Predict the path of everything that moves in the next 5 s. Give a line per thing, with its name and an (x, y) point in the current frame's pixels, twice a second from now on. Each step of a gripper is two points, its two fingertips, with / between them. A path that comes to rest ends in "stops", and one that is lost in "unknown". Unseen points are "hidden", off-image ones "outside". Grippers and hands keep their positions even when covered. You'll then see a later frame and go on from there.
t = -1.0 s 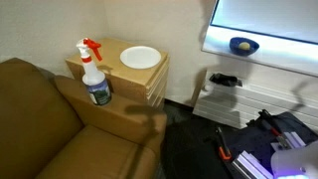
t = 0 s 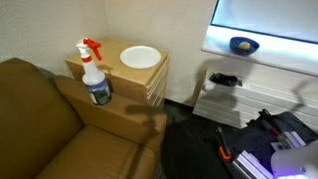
gripper: outside outside outside (305, 13)/(281, 14) (284, 17)/(265, 14) (272, 27)/(255, 25) (266, 32)/(250, 31) (264, 34)/(248, 33) (258, 42)/(243, 41) (254, 44)/(240, 44) (252, 45)/(237, 45)

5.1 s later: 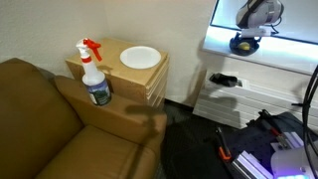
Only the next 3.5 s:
round yellow fruit: (244, 47) (244, 47) (245, 46) (264, 31) (284, 37) (285, 49) (282, 55) (280, 55)
gripper: (252, 46)/(237, 46) (249, 47)/(239, 47) (251, 47)/(241, 46) (270, 34)/(260, 29) (293, 41)/(282, 36) (291, 54)/(281, 48) (288, 58)/(280, 52) (287, 56)/(277, 49)

